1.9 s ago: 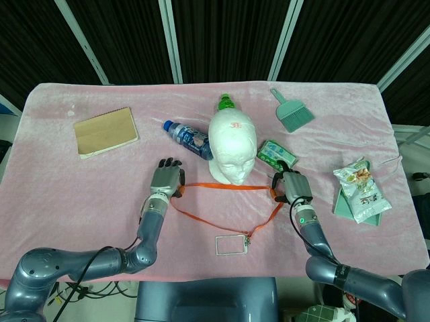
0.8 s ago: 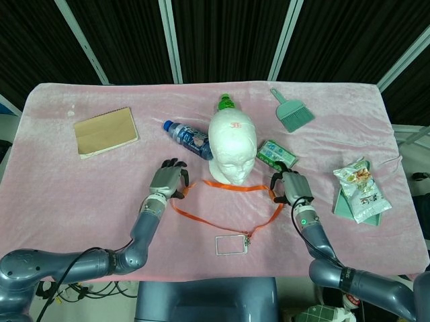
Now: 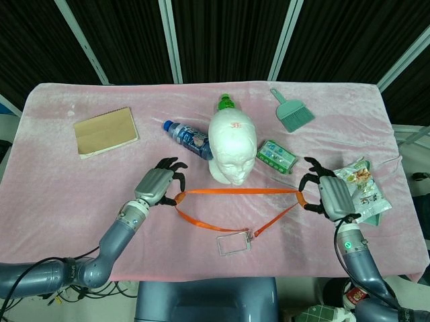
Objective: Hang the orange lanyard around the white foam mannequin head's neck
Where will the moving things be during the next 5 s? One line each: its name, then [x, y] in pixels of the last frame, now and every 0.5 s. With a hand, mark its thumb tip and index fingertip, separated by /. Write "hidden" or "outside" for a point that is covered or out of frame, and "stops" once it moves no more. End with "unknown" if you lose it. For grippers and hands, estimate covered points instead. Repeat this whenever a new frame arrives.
orange lanyard with badge holder: [234, 215] [252, 190] [246, 173] [238, 157] [233, 144] [228, 138] [222, 135] [219, 135] [217, 136] [216, 147] [217, 153]
left robot hand: [184, 193]/[183, 191] [194, 176]/[193, 174] [188, 151]/[186, 149] [184, 131]/[181, 130] [180, 118]/[178, 117] [174, 111]/[172, 110] [169, 109]/[167, 107] [164, 110]/[162, 108] [162, 116]/[160, 107] [167, 124]/[161, 99] [168, 130]/[161, 97]
right robot hand: [298, 193]/[300, 191] [300, 165]/[303, 163] [291, 146]/[294, 144] [286, 126]/[289, 124] [286, 109]/[288, 107] [279, 104]/[282, 102] [265, 97]/[268, 96] [261, 96]/[264, 95] [262, 101]/[264, 99] [262, 112]/[267, 88] [272, 116]/[285, 76]

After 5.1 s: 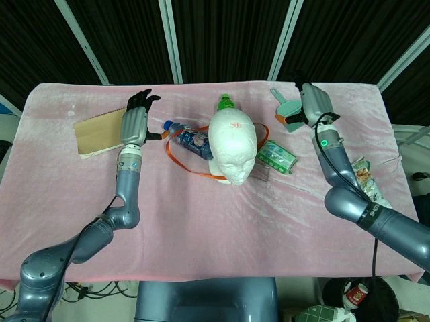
left robot hand: [168, 131]/[161, 98] [156, 137]/[147, 98] [91, 185]/[83, 145] [54, 217]/[41, 178] [46, 225]/[30, 187] [43, 226]/[26, 189] stops
right robot hand: [275, 115]/[290, 74] [331, 117]/[351, 72] [372, 156]/[376, 126] [341, 188]/[337, 168] [294, 196]/[287, 177] [273, 195]/[266, 178] [271, 191]/[264, 175] [271, 191]/[265, 178] [270, 192]/[264, 180] [267, 191]/[261, 180] [265, 193]/[259, 181]

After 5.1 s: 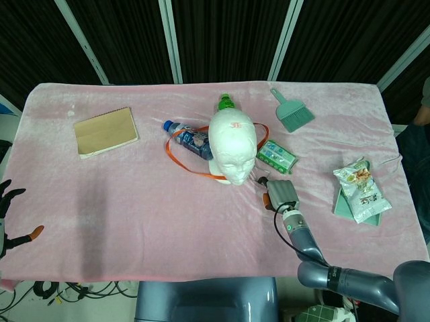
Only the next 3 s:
orange lanyard with badge holder: [217, 154] [218, 154] [218, 156] [220, 162] [221, 169] stops
right robot hand: [265, 194]/[259, 182] [267, 197]/[261, 187] [267, 202]/[261, 193] [266, 207]/[261, 202] [265, 211]/[263, 213] [274, 210]/[270, 202] [286, 206]/[281, 184]

